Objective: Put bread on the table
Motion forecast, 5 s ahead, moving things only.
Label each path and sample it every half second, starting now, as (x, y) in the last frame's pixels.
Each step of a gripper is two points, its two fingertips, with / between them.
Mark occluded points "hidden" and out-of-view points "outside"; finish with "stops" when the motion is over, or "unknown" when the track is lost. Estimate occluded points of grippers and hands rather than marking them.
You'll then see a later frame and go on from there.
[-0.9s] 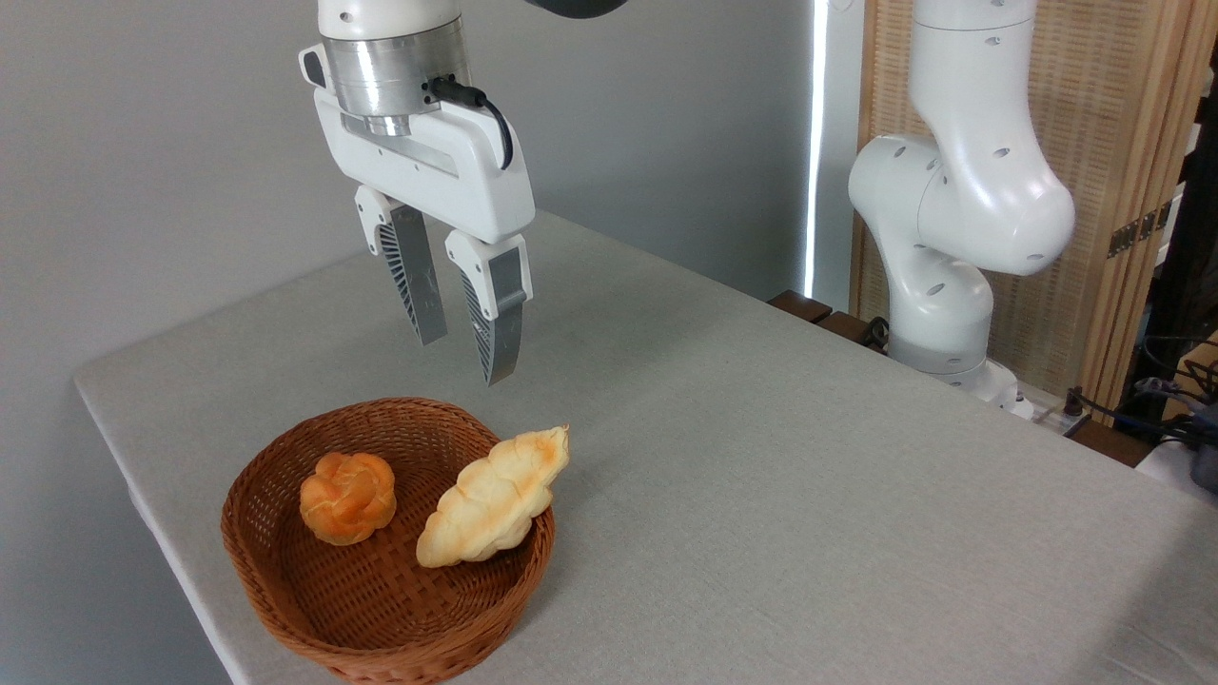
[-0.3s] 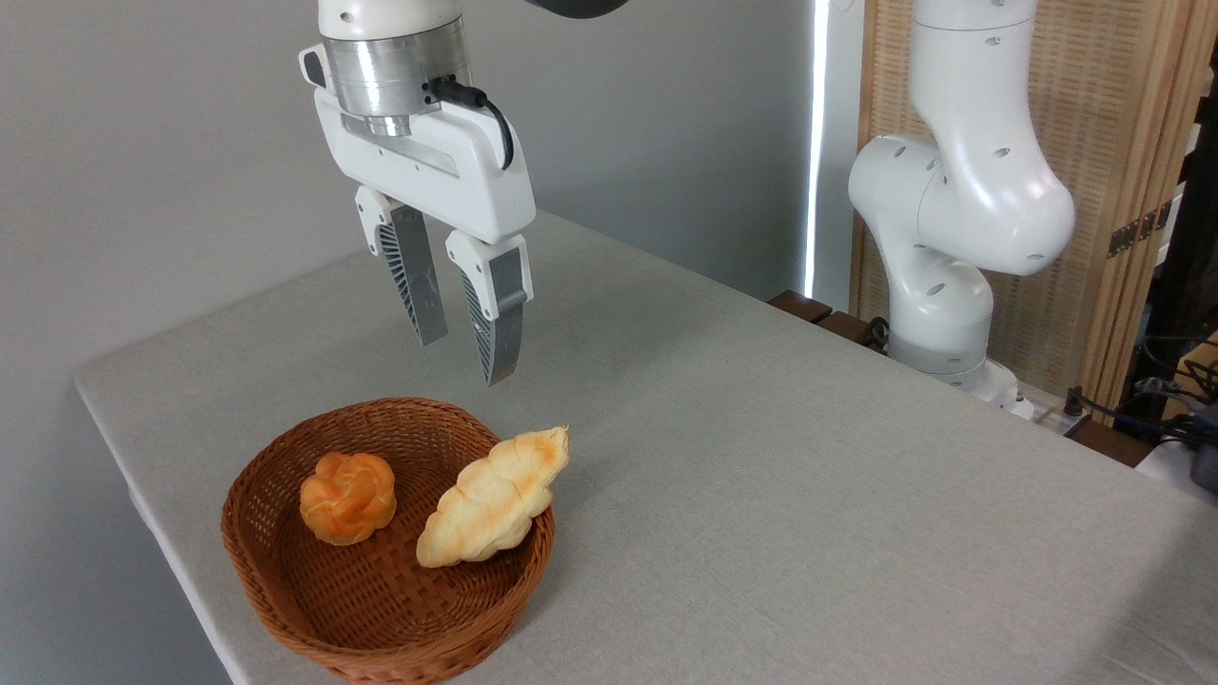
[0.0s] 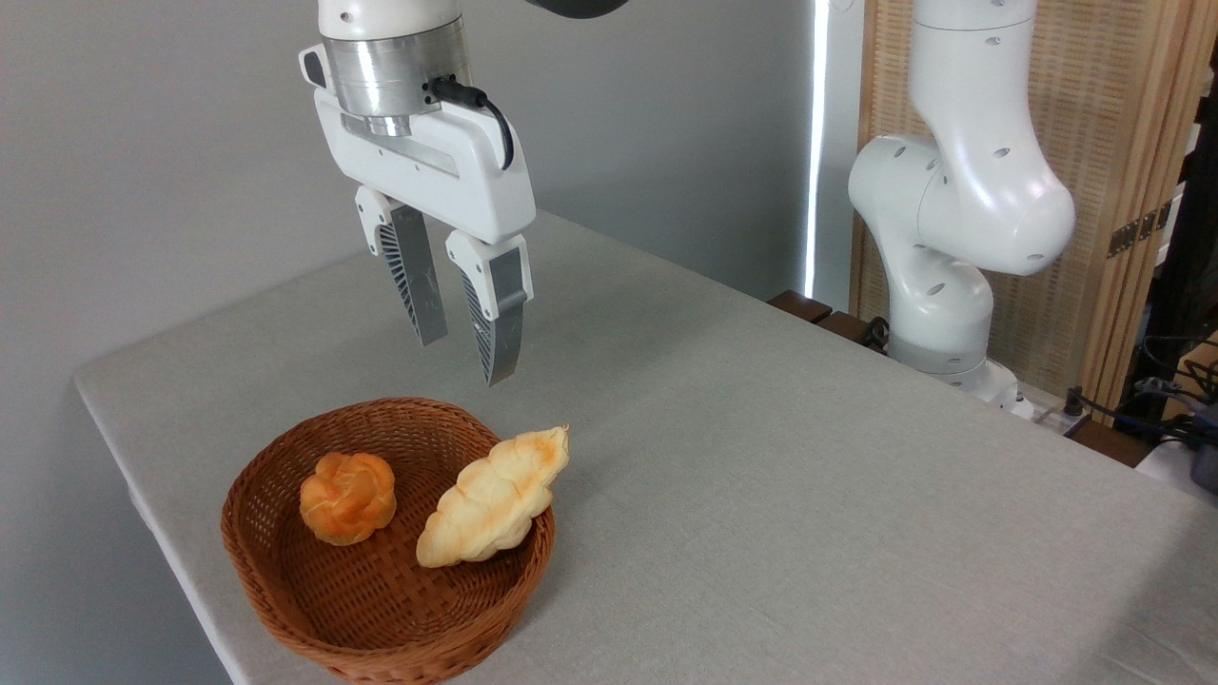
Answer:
long pale yellow bread: (493, 499) (493, 499) (493, 499) (493, 499) (493, 499) (493, 499) (494, 500) (497, 500) (497, 500) (493, 495) (488, 447)
white gripper with gray fingers: (434, 341)/(500, 381) (434, 341)/(500, 381) (434, 342)/(494, 385) (472, 381)/(491, 421) (462, 428)/(474, 473) (481, 468)/(501, 514) (497, 486)/(523, 531) (502, 491)/(531, 538) (508, 498)/(530, 530) (505, 492)/(522, 518) (500, 442)/(513, 466)

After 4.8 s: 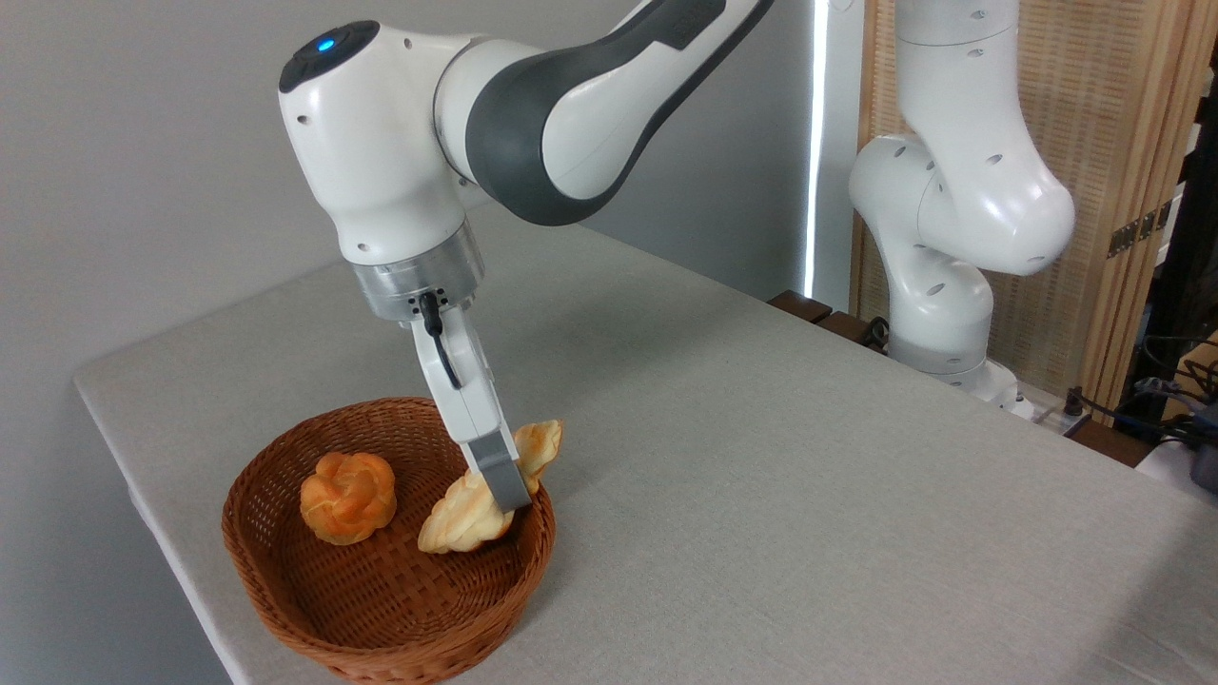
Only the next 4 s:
long pale yellow bread: (489, 489) (486, 383) (507, 315) (542, 317) (535, 334) (561, 374) (592, 411) stops
white gripper with gray fingers: (500, 483)/(516, 508) (498, 381)/(510, 402) (517, 315)/(527, 333) (549, 317)/(558, 335) (542, 336)/(552, 356) (528, 327)/(538, 354) (499, 312)/(515, 347) (421, 304)/(470, 345) (417, 327)/(480, 363)

